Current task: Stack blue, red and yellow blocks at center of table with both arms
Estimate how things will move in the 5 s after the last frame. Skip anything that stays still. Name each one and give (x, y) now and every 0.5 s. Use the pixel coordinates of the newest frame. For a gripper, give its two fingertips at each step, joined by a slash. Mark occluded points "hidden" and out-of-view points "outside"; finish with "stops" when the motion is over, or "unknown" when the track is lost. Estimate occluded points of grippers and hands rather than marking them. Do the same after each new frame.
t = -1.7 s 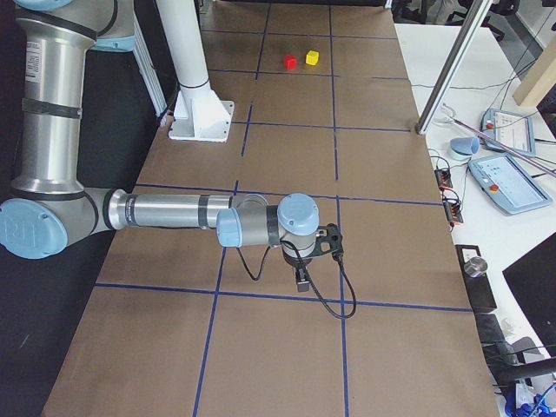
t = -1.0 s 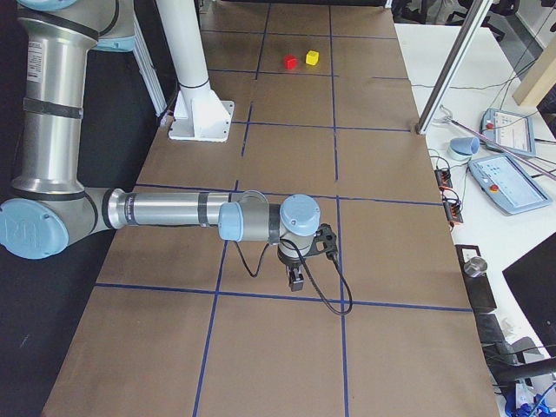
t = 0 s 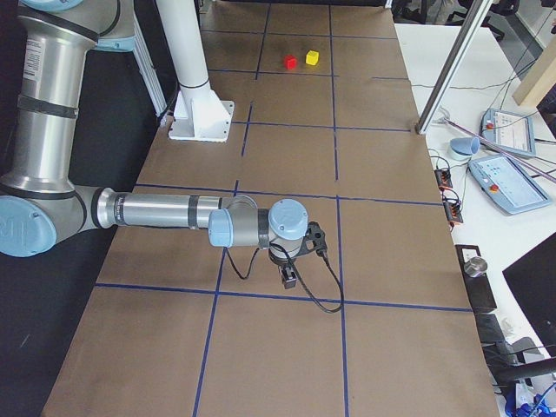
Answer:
blue block: hidden (300, 235) (300, 235) (300, 235) (300, 235) (299, 235) (301, 220) (306, 172) (304, 130) (300, 122) (299, 120)
robot's right gripper: (277, 252)/(286, 280) (284, 241)/(297, 265) (290, 226)/(306, 245) (292, 218)/(306, 236) (296, 222)/(309, 241) (294, 224)/(308, 242) (294, 227)/(303, 238) (306, 173)/(311, 184) (304, 124)/(304, 133) (301, 114)/(299, 122) (300, 117)/(298, 124)

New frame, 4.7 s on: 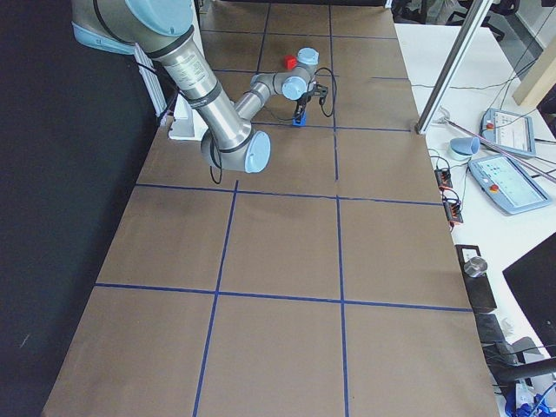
robot's left gripper: outside outside outside outside (299, 17)/(293, 22) (297, 40)/(287, 46) (300, 51)/(287, 56) (299, 54)/(286, 58) (296, 56)/(283, 60) (295, 58)/(282, 62) (293, 60)/(283, 64)
robot's right gripper: (300, 115)/(298, 123) (299, 117)/(297, 125) (298, 117)/(297, 127) (306, 107)/(304, 123) (316, 115)/(314, 135) (313, 125)/(312, 147) stops

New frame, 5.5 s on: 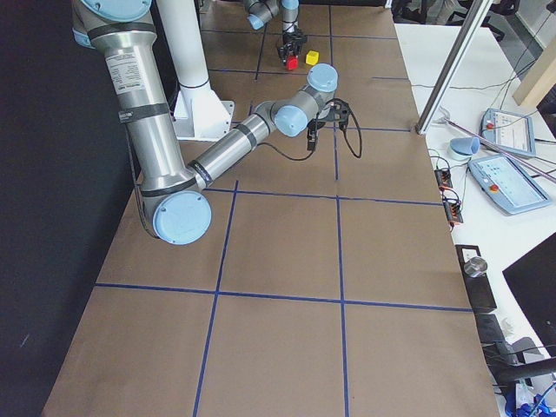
red block: (291, 63) (297, 73) hidden hidden hidden hidden hidden hidden hidden hidden hidden
robot's left gripper: (294, 62)/(286, 65) (300, 70)/(294, 74) (295, 90)/(291, 96) (293, 104)/(291, 111) (296, 108)/(295, 116) (296, 109)/(295, 117) (296, 110)/(295, 117) (297, 110)/(296, 117) (298, 110)/(297, 117) (298, 109)/(297, 118) (297, 101)/(295, 112)
robot's right gripper: (311, 129)/(310, 150) (310, 142)/(309, 165) (308, 157)/(307, 181) stops

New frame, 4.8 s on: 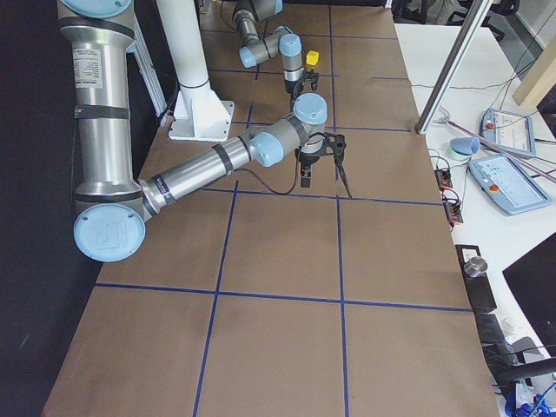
yellow block: (312, 57) (312, 57) (312, 57) (312, 57) (312, 57) (312, 57) (312, 57) (312, 57) (304, 69) (296, 80) (295, 90)
robot's left gripper: (298, 104)/(295, 117) (302, 80)/(299, 90) (316, 47)/(310, 57) (320, 39)/(314, 48) (316, 44)/(312, 51) (314, 46)/(311, 54) (313, 51)/(310, 59) (315, 54)/(312, 60) (317, 56)/(315, 60) (300, 72)/(298, 77) (297, 90)/(296, 97)

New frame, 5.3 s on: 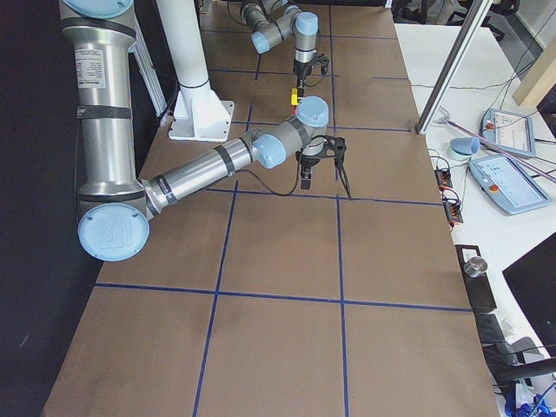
robot's left gripper: (300, 95)/(299, 102) (301, 98)/(301, 105) (301, 99)/(301, 106) (301, 99)/(301, 107) (300, 101)/(300, 108) (300, 96)/(299, 108) (307, 79)/(306, 89) (311, 43)/(306, 51) (317, 8)/(310, 15) outside outside
robot's right gripper: (308, 164)/(306, 187) (308, 164)/(306, 187) (308, 164)/(306, 188) (308, 165)/(306, 188) (308, 165)/(306, 188) (308, 165)/(306, 188) (308, 165)/(306, 188) (311, 175)/(310, 199) (310, 203)/(312, 230) (306, 234)/(310, 263) (303, 242)/(306, 272)

